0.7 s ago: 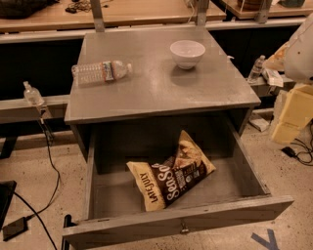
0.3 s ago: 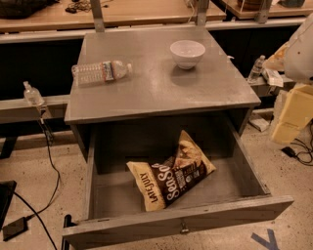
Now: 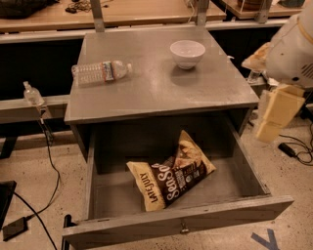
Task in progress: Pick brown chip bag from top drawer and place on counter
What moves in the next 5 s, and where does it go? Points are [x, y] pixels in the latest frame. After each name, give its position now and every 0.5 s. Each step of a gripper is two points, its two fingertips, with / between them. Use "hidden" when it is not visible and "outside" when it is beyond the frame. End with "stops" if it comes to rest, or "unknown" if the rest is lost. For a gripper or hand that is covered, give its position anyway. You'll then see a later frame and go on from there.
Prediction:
brown chip bag: [171, 175] [171, 175] [171, 175] [171, 175] [171, 175] [171, 175] [171, 175] [171, 176] [170, 177] [170, 174] [169, 168]
robot gripper: [262, 143]/[242, 64] [200, 161]/[177, 86] [180, 167]/[157, 92] [180, 173]/[158, 102] [181, 188]/[157, 126] [183, 198]/[158, 144] [181, 202]/[157, 156] [168, 197]/[156, 170] [167, 195]/[156, 171] [166, 189]/[158, 168] [166, 173]/[161, 157]

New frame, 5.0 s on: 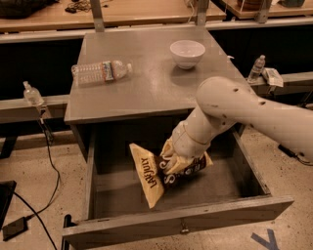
brown chip bag: [169, 168] [171, 147] [174, 126] [174, 99] [172, 62] [166, 50] [159, 67] [154, 86] stops
robot gripper: [166, 173]/[161, 157] [169, 146]/[164, 130] [172, 119]/[167, 102] [173, 89]/[168, 74] [170, 55]/[165, 43] [164, 44]/[161, 33] [164, 46]/[157, 29] [166, 54]/[154, 22] [170, 58]/[156, 16] [176, 57]/[164, 13] [186, 54]/[182, 7]

